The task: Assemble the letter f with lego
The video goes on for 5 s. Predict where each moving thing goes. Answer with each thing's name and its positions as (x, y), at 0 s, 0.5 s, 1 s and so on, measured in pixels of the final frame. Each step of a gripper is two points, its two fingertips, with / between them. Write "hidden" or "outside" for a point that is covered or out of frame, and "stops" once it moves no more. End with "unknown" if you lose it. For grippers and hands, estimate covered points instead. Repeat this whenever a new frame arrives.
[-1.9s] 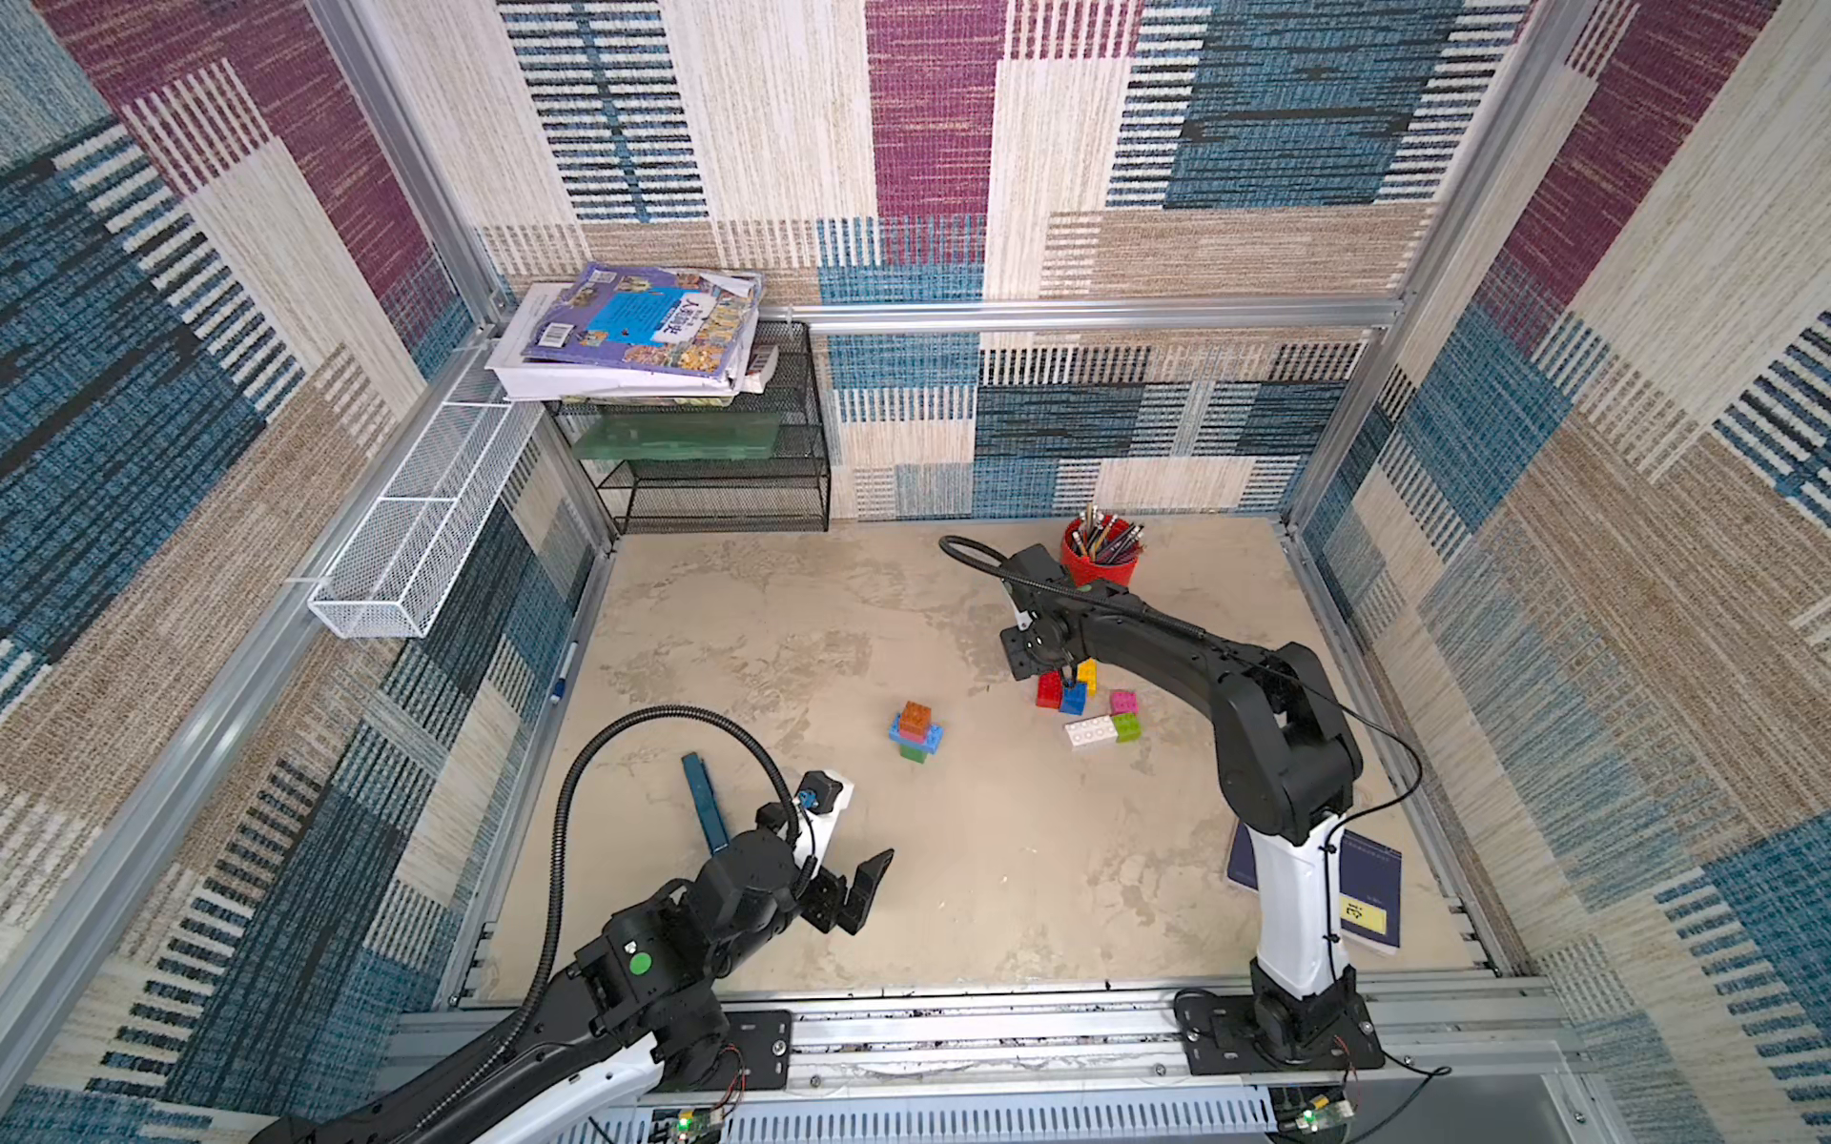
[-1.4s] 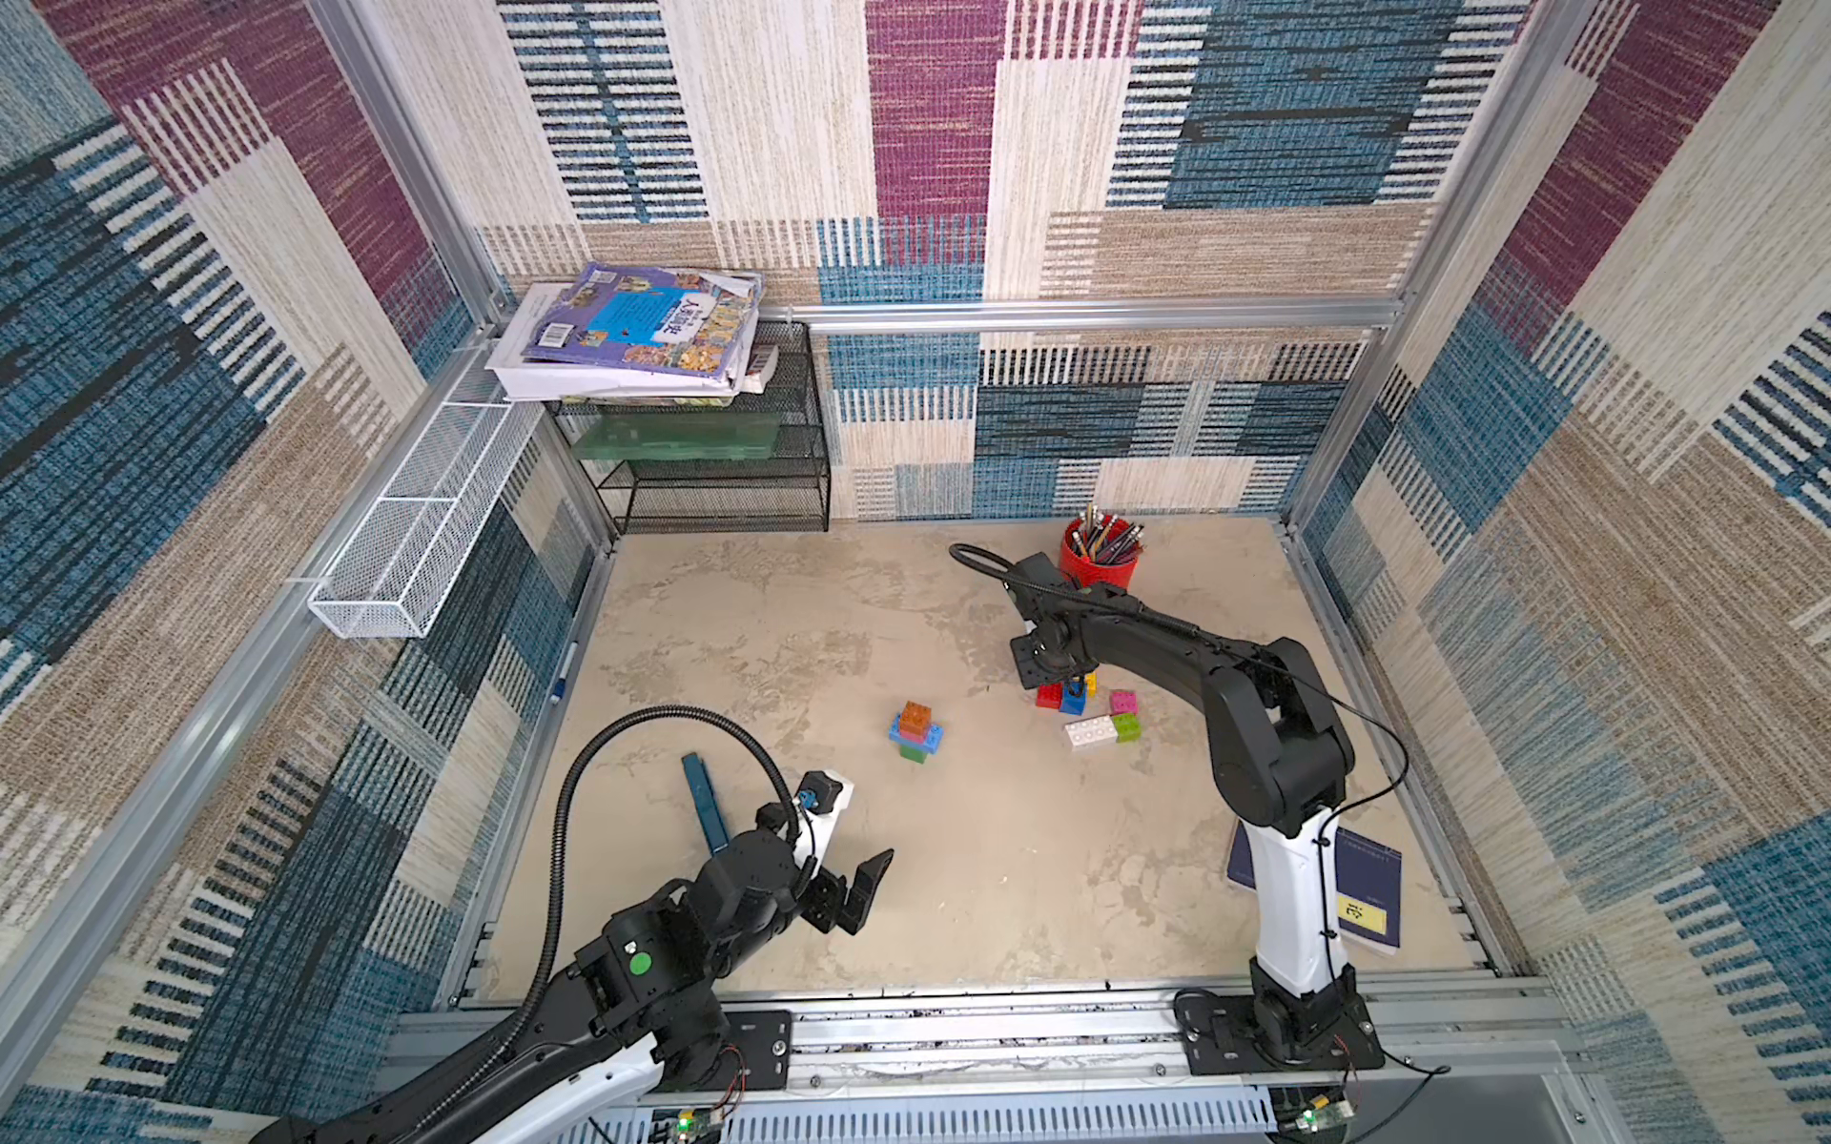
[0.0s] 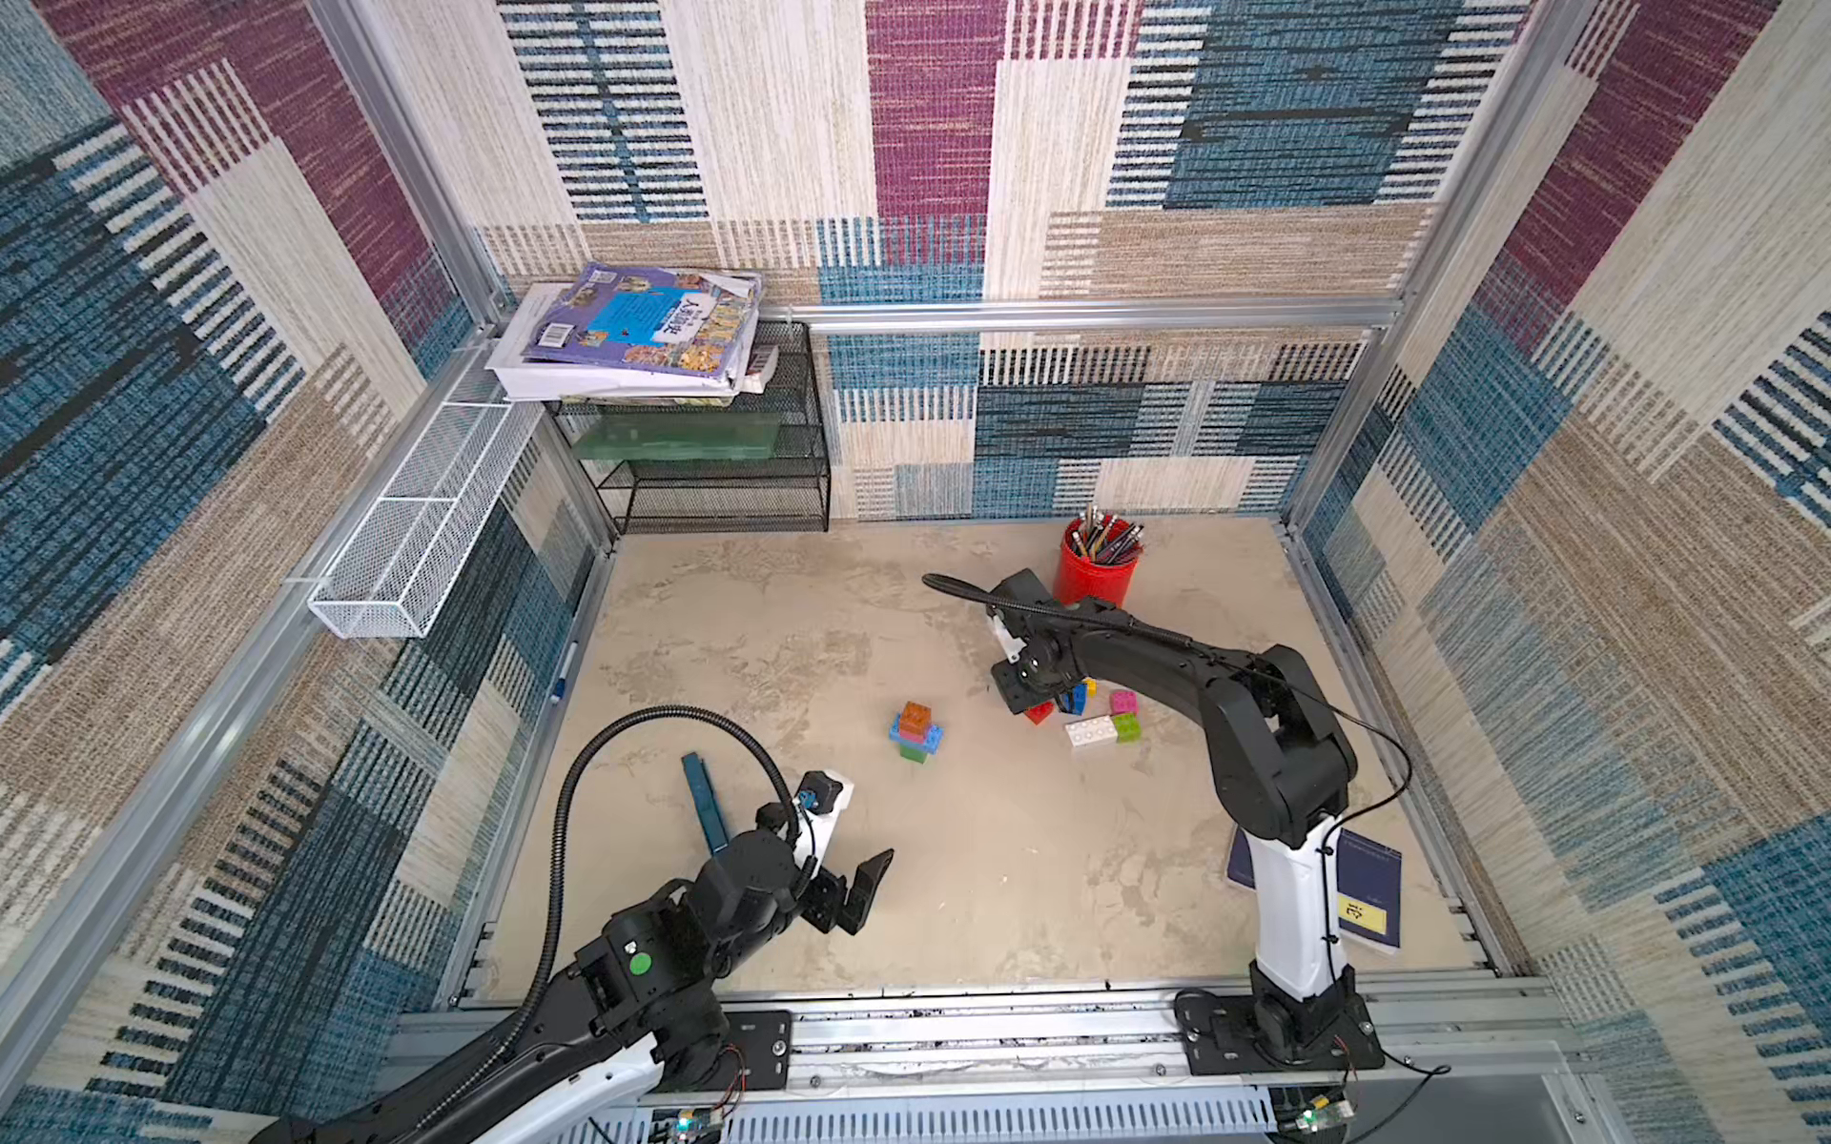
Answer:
red lego brick: (1044, 706) (1042, 709) (1039, 709) (1032, 702) (1007, 699) (979, 697) (950, 695) (935, 702) (927, 709) stops
robot's right gripper: (1009, 697)/(1036, 685) (1011, 699)/(1036, 687) (1008, 697)/(1032, 686) (1007, 692)/(1027, 683) (986, 657)/(1005, 646) (955, 660)/(970, 644) (927, 688)/(939, 667) (909, 703)/(920, 681) (909, 707)/(919, 685) stops

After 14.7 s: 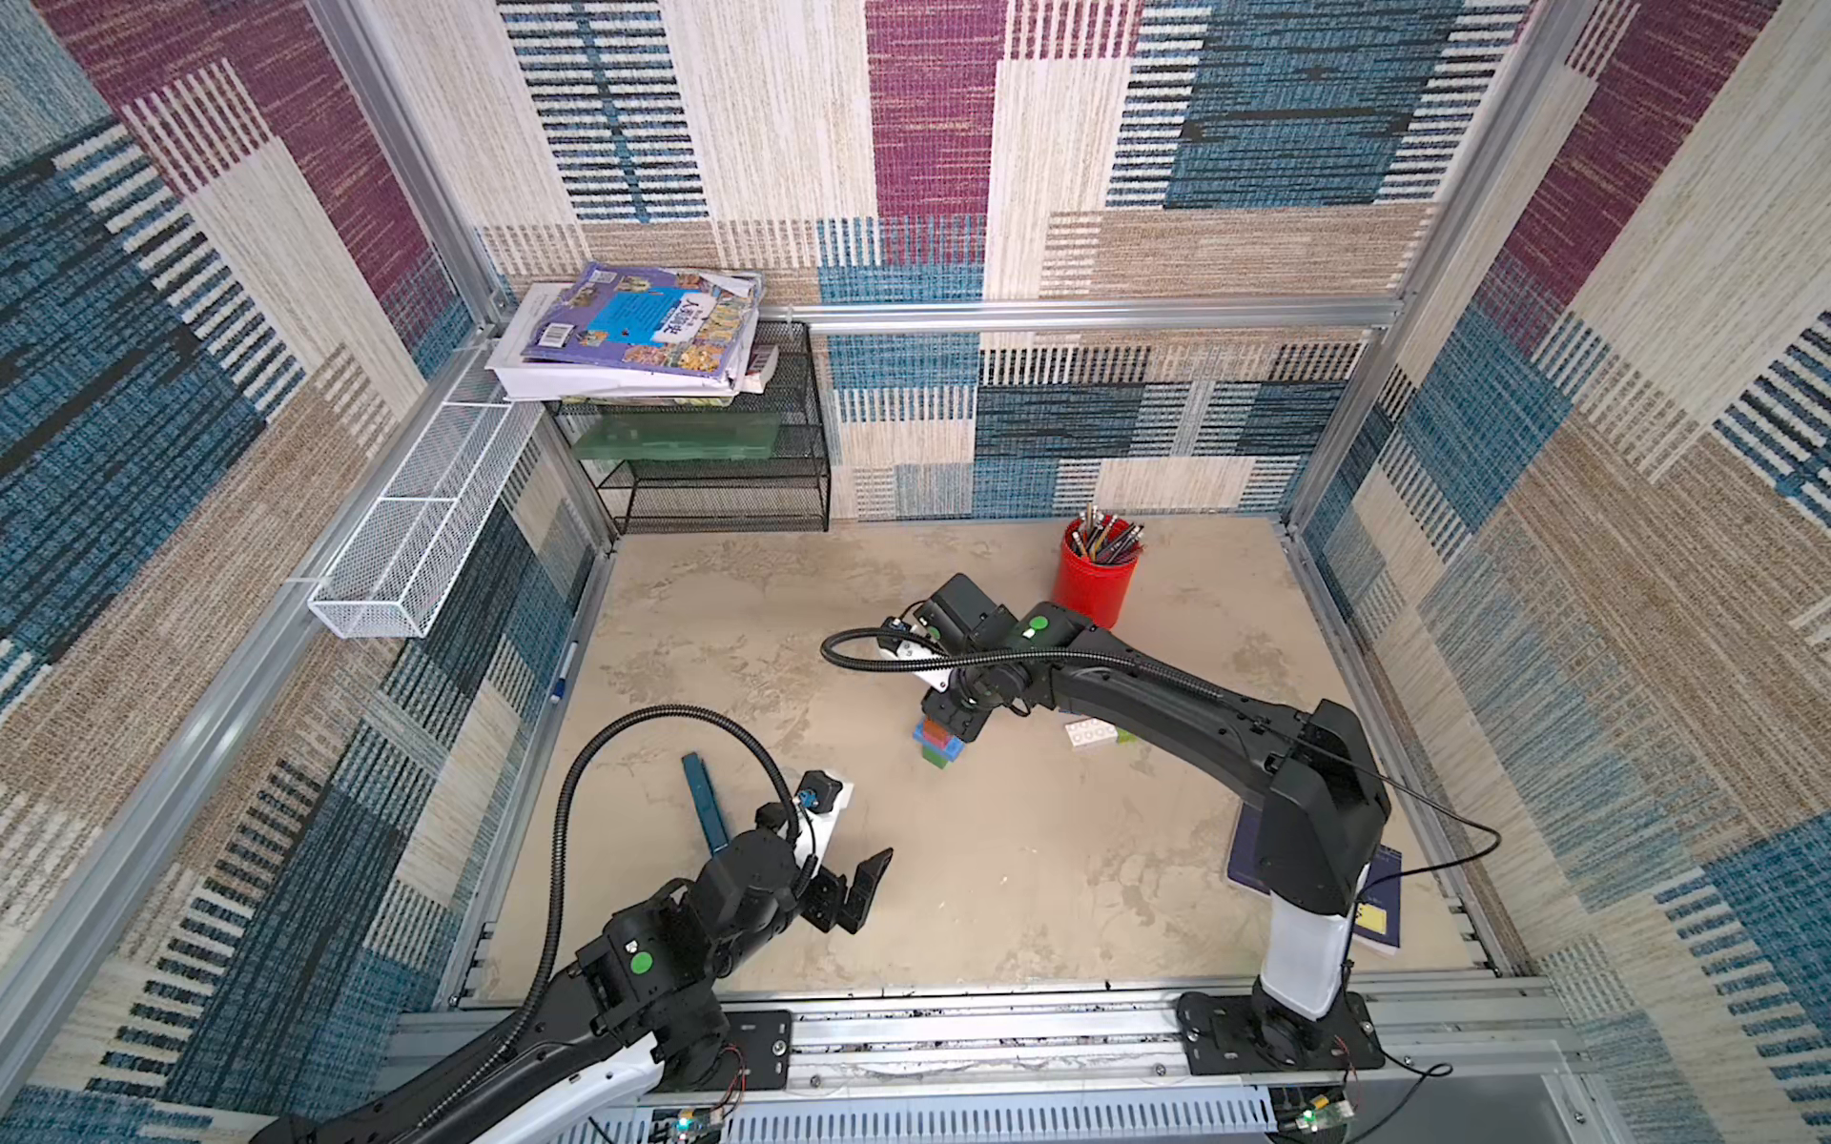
red lego brick: (953, 724) (950, 721) (950, 725) (950, 725) (950, 724) (946, 719) (958, 703) (967, 667) (953, 670) (941, 673) (938, 675)
multicoloured lego stack: (938, 741) (938, 741) (938, 741) (938, 741) (938, 741) (934, 734) (942, 722) (940, 683) (918, 680) (900, 678) (896, 678)
robot's right gripper: (936, 714)/(950, 692) (932, 708)/(946, 688) (934, 720)/(948, 700) (934, 724)/(948, 704) (936, 725)/(950, 706) (929, 725)/(943, 706) (939, 702)/(954, 685) (952, 650)/(969, 641) (943, 651)/(955, 649) (931, 652)/(940, 654) (929, 654)/(937, 656)

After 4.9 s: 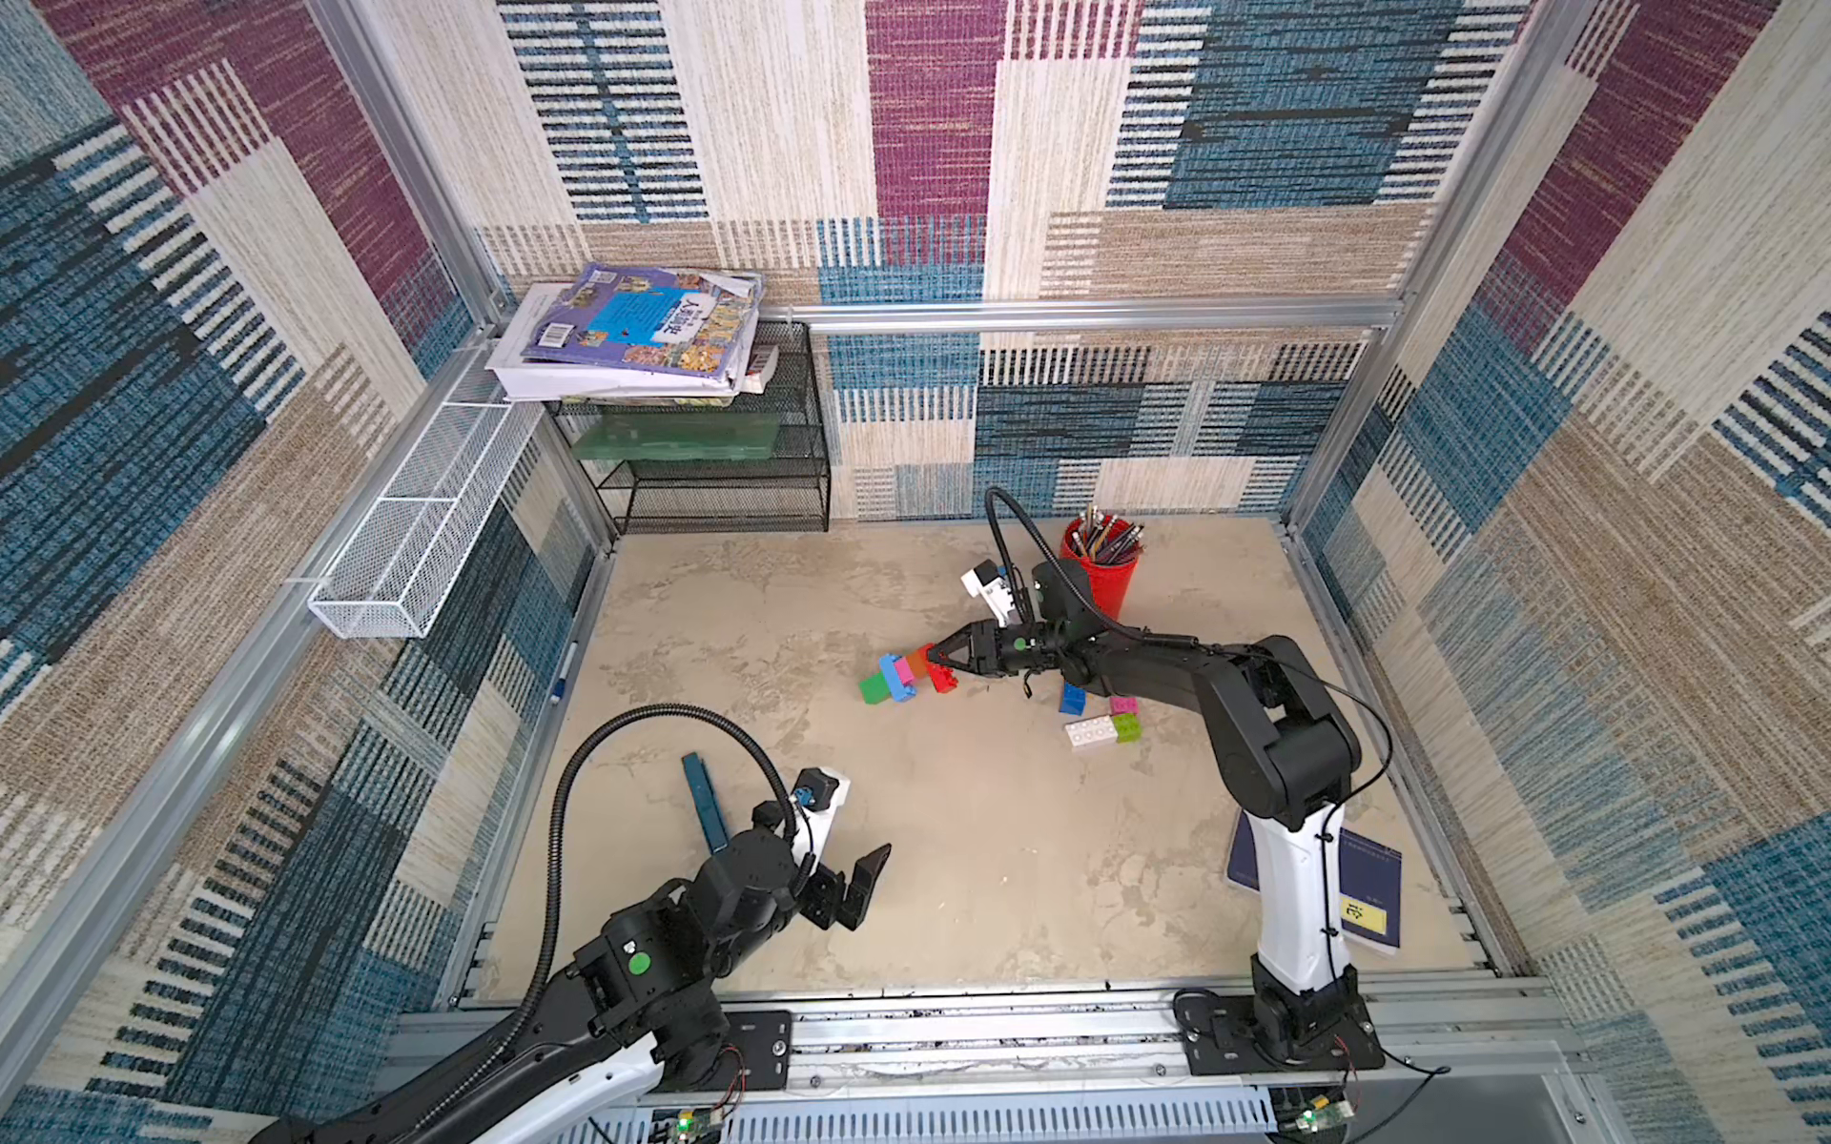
robot's right gripper: (929, 654)/(938, 656) (928, 657)/(937, 660) (929, 660)/(937, 663) (929, 663)/(938, 667) (929, 667)/(940, 672) (932, 662)/(946, 668) (934, 665)/(950, 670) (942, 657)/(956, 659) (947, 689)/(951, 688) (942, 707)/(945, 706) (922, 727)/(926, 726)

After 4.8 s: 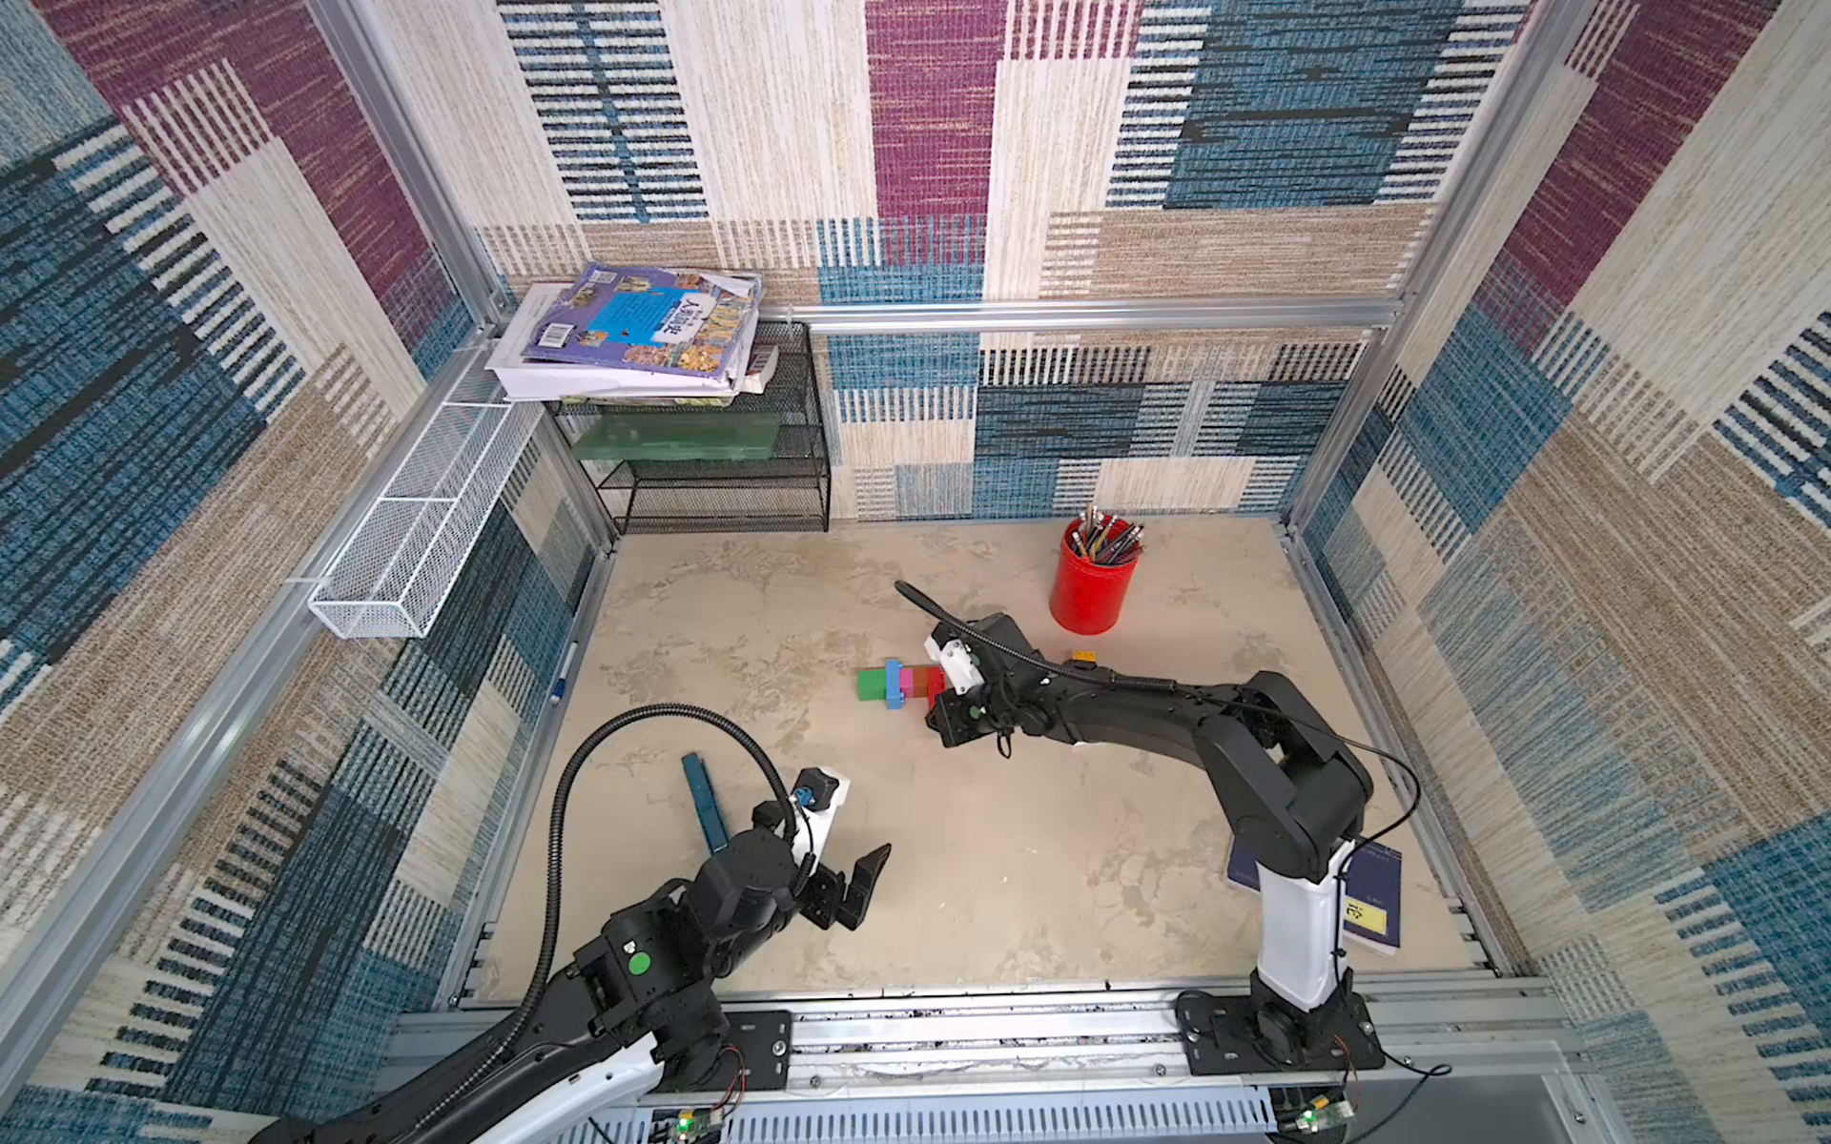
red lego brick: (935, 689) (933, 676) (930, 664) (914, 653) stops
robot's left gripper: (819, 806)/(888, 849) (819, 806)/(888, 849) (819, 806)/(888, 849) (819, 806)/(888, 849) (814, 797)/(886, 837) (852, 749)/(927, 788) (918, 756)/(984, 803) (914, 769)/(978, 816) (909, 771)/(973, 817) (890, 773)/(958, 814) (863, 791)/(931, 832)
robot's right gripper: (928, 721)/(932, 720) (932, 726)/(936, 725) (930, 695)/(934, 694) (924, 671)/(927, 670) (946, 655)/(955, 653) (999, 673)/(1028, 666) (1048, 692)/(1088, 688) (1054, 697)/(1094, 694) (1055, 694)/(1080, 692) (1031, 696)/(1053, 688) (974, 757)/(989, 740)

